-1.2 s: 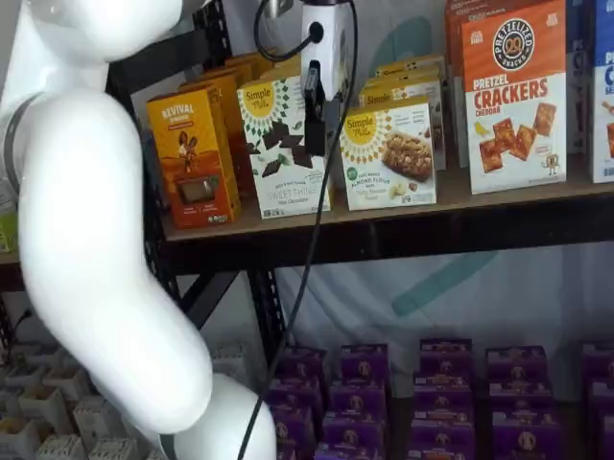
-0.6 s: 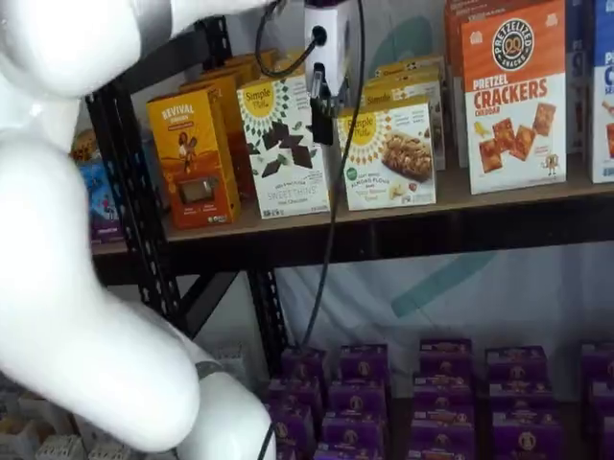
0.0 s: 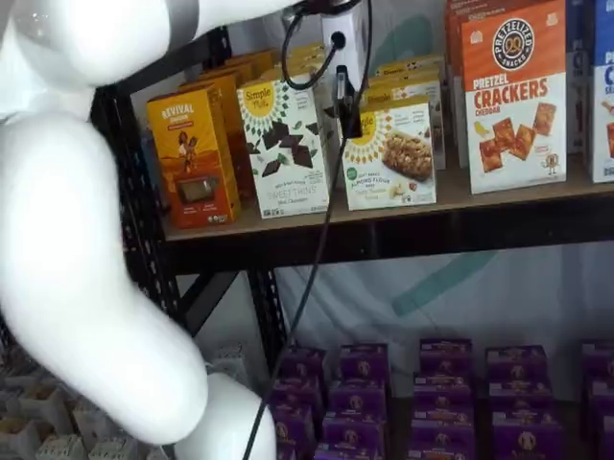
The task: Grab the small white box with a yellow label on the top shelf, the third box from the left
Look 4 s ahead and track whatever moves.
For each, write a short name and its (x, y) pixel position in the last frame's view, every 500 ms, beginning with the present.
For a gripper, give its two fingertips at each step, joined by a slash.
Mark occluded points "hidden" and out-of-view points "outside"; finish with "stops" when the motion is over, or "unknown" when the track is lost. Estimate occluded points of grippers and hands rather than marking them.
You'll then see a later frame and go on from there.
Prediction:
white and yellow almond flour bar box: (388, 154) (388, 154) (388, 154) (388, 154) (387, 154) (385, 154) (384, 155) (378, 154) (370, 153)
gripper: (355, 136)/(362, 93) (369, 144)/(375, 109) (379, 150)/(385, 124) (379, 156)/(385, 130) (380, 155)/(384, 136) (380, 156)/(383, 141) (379, 156)/(382, 145) (373, 153)/(376, 143) (354, 160)/(358, 149)

